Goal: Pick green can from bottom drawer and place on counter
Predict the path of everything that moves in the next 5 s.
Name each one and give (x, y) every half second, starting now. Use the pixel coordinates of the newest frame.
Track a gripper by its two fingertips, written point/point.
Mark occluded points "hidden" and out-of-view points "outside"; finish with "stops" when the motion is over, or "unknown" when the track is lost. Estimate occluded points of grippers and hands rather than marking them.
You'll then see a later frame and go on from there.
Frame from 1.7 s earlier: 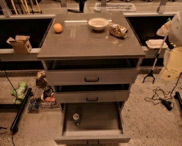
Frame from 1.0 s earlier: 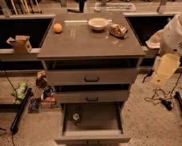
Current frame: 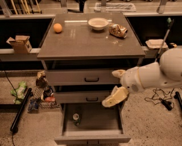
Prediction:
robot gripper: (104, 104)/(113, 73) (100, 107)/(109, 76) (97, 109)/(106, 79) (95, 113)/(103, 85) (94, 119)/(101, 92) (93, 123)/(101, 97) (95, 124)/(102, 99) (94, 127)/(101, 103) (93, 128)/(99, 106) (92, 129)/(98, 108) (89, 131)/(96, 111)

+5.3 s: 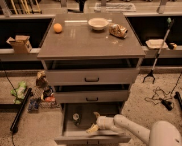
green can: (76, 119) (76, 119) (76, 119) (76, 119) (76, 119) (76, 119) (76, 119) (76, 121) (77, 122) (80, 122) (86, 122)
robot gripper: (87, 131)/(94, 112) (85, 131)/(92, 112) (82, 131)/(89, 112) (78, 131)/(85, 111) (74, 130)/(81, 111) (72, 130)/(80, 110) (71, 129)/(79, 110) (71, 125)/(76, 113) (73, 124)/(76, 115) (75, 124)/(79, 115) (82, 124)/(85, 115)

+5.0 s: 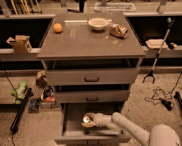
green can: (86, 122) (87, 122) (88, 121) (90, 119) (93, 114) (95, 109) (96, 106) (99, 95) (100, 88) (100, 81) (98, 68)
robot gripper: (82, 124)/(85, 115) (83, 124)/(85, 115) (84, 123)/(87, 113) (86, 121)/(88, 111) (89, 116)/(91, 106) (91, 111)/(93, 100) (91, 108)/(93, 97) (94, 97)/(96, 85) (95, 90)/(97, 77) (94, 82)/(96, 69) (91, 68)/(94, 55)

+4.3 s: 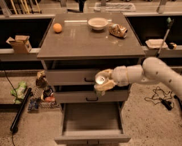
green can: (100, 85) (99, 72) (97, 59) (95, 47) (92, 37) (89, 27) (86, 27) (85, 30) (84, 32) (84, 34) (84, 36)
robot gripper: (95, 87)/(97, 74) (92, 72)/(94, 60) (90, 58)/(92, 46) (87, 45)/(89, 33) (83, 32)/(86, 23) (79, 20)/(82, 14) (77, 19)/(81, 14) (76, 22)/(79, 17) (76, 24)/(79, 19) (75, 27)/(79, 22) (76, 29)/(79, 23)

